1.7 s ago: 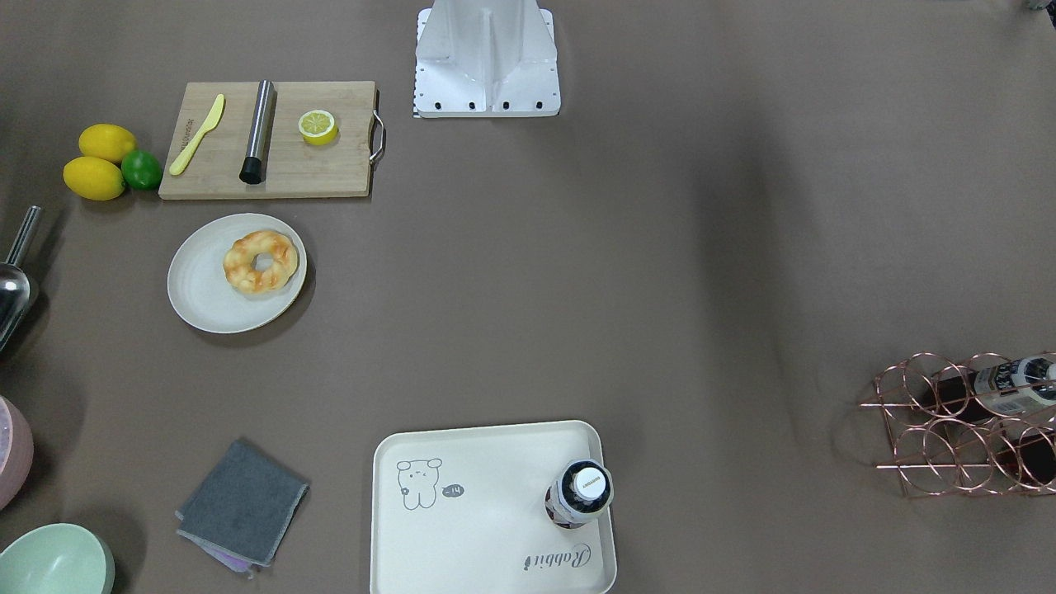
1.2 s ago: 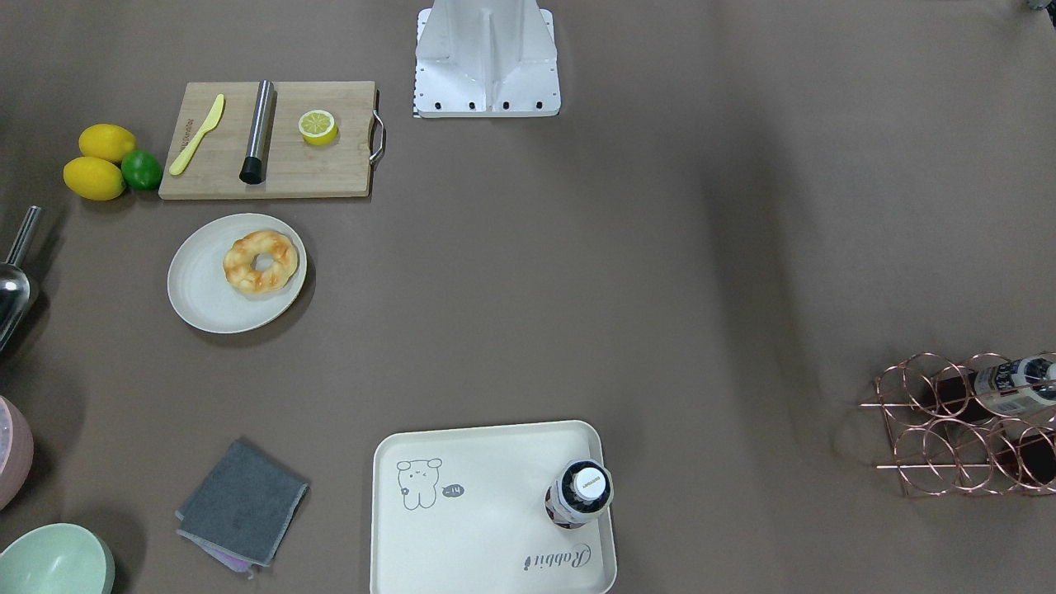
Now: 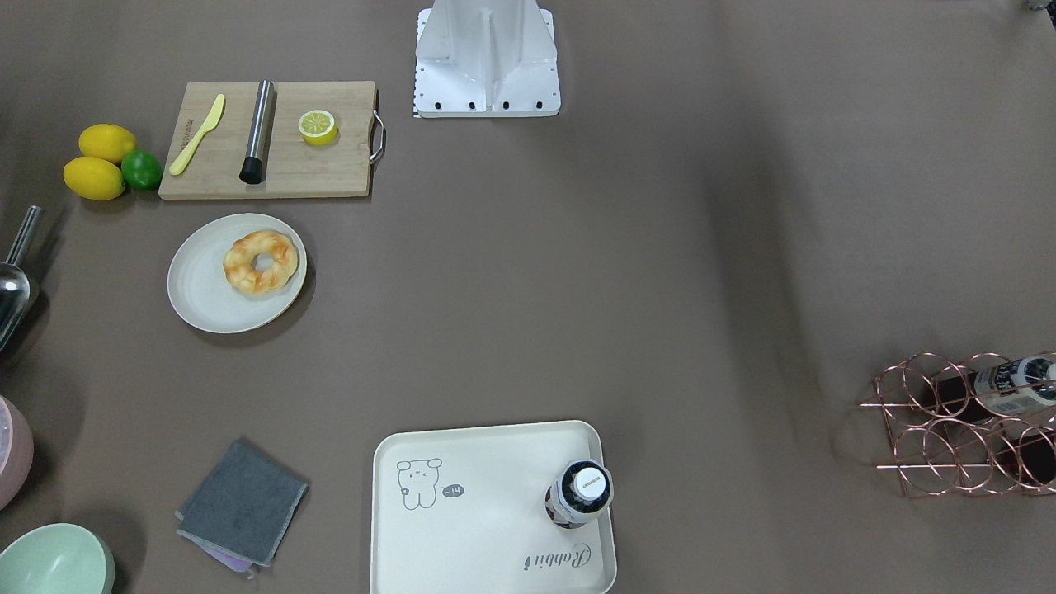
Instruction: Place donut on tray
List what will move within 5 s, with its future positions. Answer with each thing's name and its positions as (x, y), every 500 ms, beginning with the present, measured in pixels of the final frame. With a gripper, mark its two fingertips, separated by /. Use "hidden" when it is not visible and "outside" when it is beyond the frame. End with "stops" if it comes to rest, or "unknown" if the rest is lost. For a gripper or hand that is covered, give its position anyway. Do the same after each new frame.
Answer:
black robot gripper: outside outside outside outside outside (142, 259)/(135, 266) (165, 265)/(159, 271) (201, 274)/(196, 280) stops

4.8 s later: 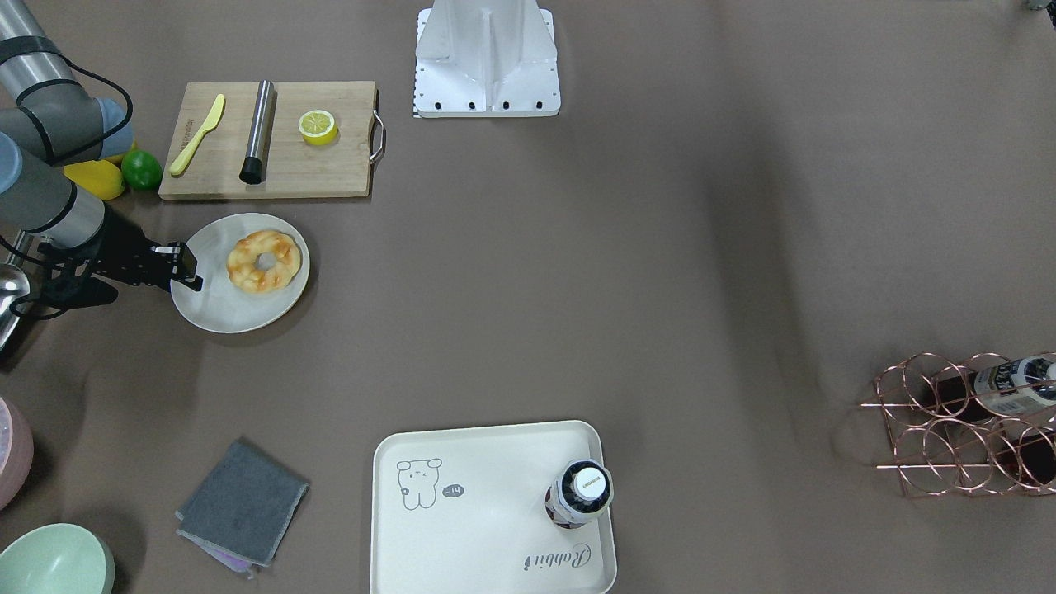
round white plate: (241, 272) (248, 273) (255, 274) (290, 314) (330, 361) (371, 411) (417, 474) (444, 503) (457, 516) stops
golden donut: (264, 262) (272, 272) (279, 282) (315, 325) (355, 373) (397, 424) (441, 488) (467, 519) (479, 533) (479, 538) (480, 542)
black robot gripper: (200, 282)/(196, 285) (197, 278)/(194, 282) (195, 274)/(192, 279) (227, 310)/(223, 315) (264, 353)/(259, 358) (304, 397)/(299, 403) (357, 448)/(352, 454) (389, 471)/(384, 478) (405, 481)/(399, 489) (406, 484)/(399, 495) (407, 486)/(399, 500)

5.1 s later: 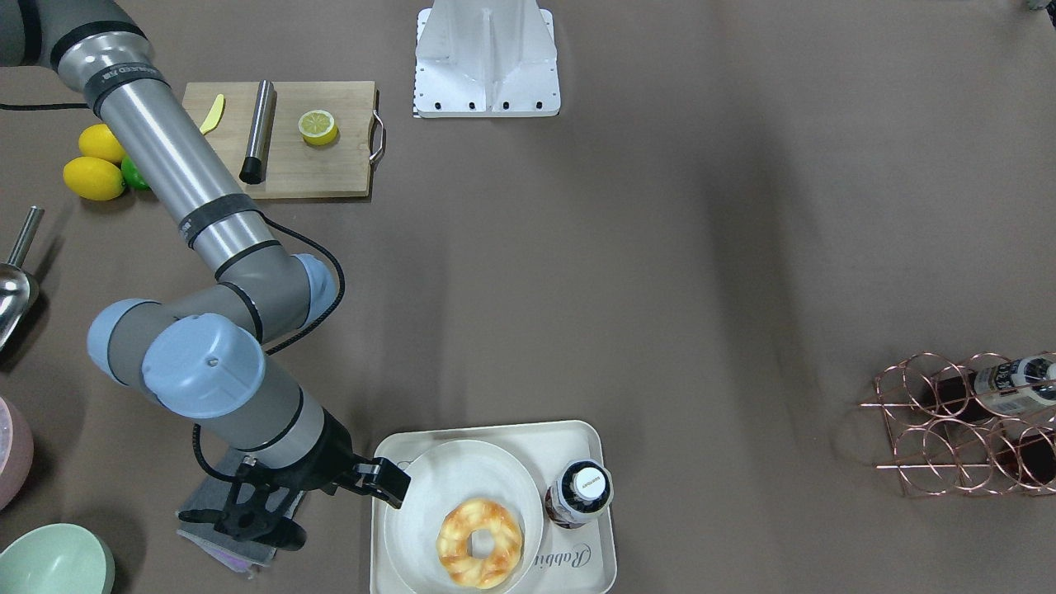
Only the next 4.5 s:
black robot gripper: (408, 487)/(399, 502) (335, 454)/(328, 466) (239, 391)/(233, 402) (135, 317)/(129, 327) outside outside outside outside outside outside

